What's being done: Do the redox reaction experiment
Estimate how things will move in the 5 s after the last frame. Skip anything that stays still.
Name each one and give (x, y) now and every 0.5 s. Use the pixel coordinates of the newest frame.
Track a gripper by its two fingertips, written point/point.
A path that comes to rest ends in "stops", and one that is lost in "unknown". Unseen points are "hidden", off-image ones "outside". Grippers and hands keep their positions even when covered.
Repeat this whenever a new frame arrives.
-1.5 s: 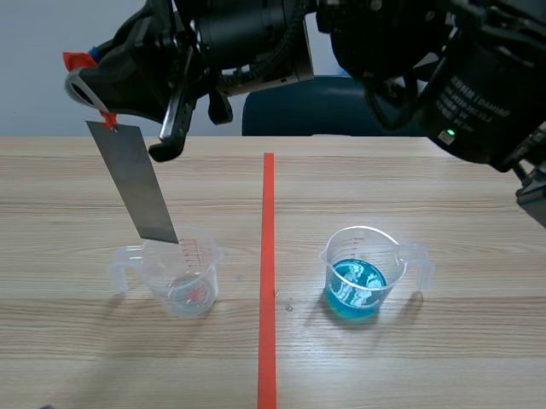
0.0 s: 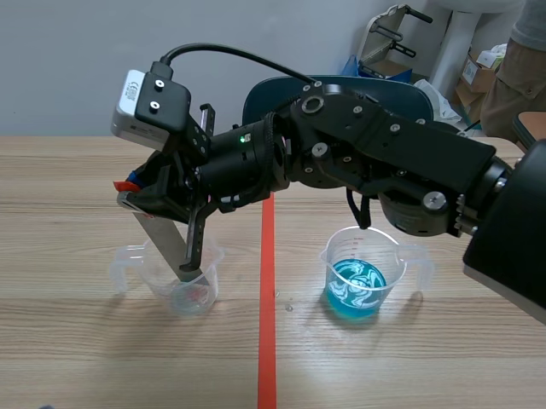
metal strip with red tab: (164, 238) (169, 261) (171, 274) (171, 276) (171, 276) (171, 276) (171, 276) (171, 276) (171, 276) (171, 275) (174, 280)
robot's right gripper: (122, 190)/(123, 189) (125, 230)/(135, 176) (118, 253)/(134, 169) (118, 255)/(134, 171) (118, 255)/(134, 171) (118, 255)/(134, 171) (118, 255)/(134, 171) (118, 255)/(134, 171) (118, 255)/(134, 171) (116, 255)/(132, 170) (141, 235)/(170, 141)

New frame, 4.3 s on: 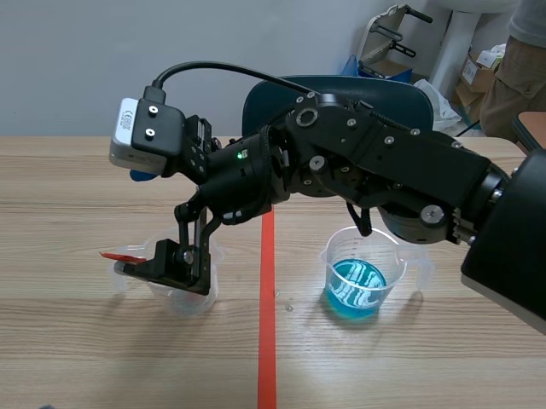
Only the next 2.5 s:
metal strip with red tab: (171, 276) (171, 274) (179, 288) (182, 293) stops
robot's left gripper: outside outside outside/(10, 384) outside/(25, 360) outside/(72, 253) (36, 162)/(134, 243)
robot's right gripper: (118, 255)/(134, 171) (108, 237)/(134, 151) (201, 241)/(238, 146) (356, 218)/(402, 148) (414, 214)/(478, 148) (418, 213)/(486, 144)

